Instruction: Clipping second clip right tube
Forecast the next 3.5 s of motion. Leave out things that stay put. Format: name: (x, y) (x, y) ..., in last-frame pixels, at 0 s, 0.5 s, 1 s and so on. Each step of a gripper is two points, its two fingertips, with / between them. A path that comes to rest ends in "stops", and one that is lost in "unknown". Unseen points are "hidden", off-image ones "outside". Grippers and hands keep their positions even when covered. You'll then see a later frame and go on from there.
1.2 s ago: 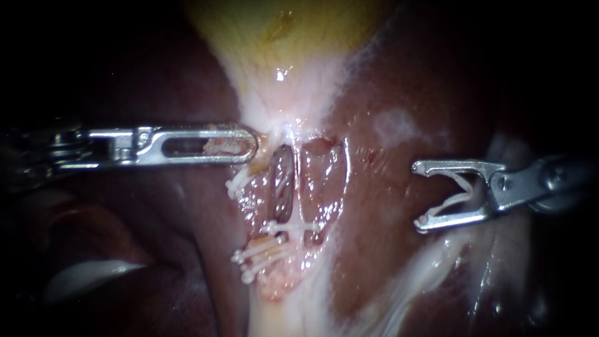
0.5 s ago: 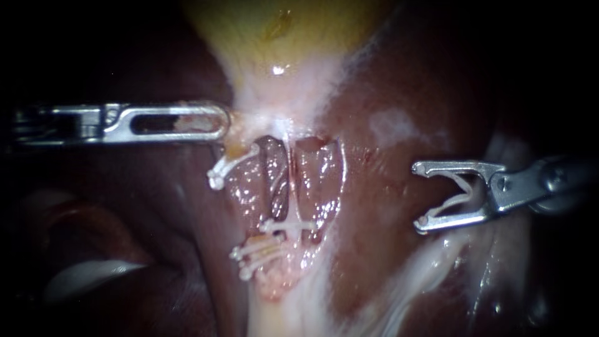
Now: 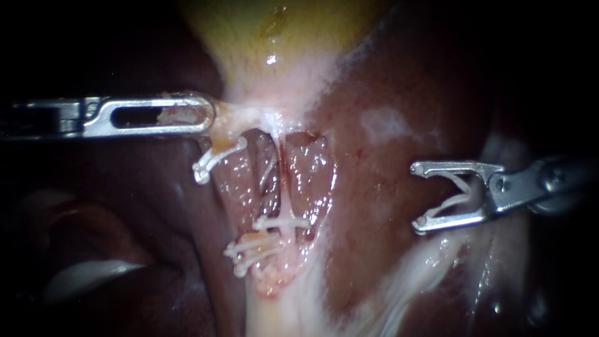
white surgical clip: (450, 195) (401, 196) (356, 197) (326, 200) (301, 208) (285, 225) (275, 231) (275, 226)
right gripper: (412, 168)/(414, 227) (368, 173)/(364, 226) (327, 177)/(318, 226) (299, 180)/(287, 227) (275, 190)/(264, 235) (257, 209)/(256, 253) (244, 218)/(245, 255) (243, 218)/(242, 238)

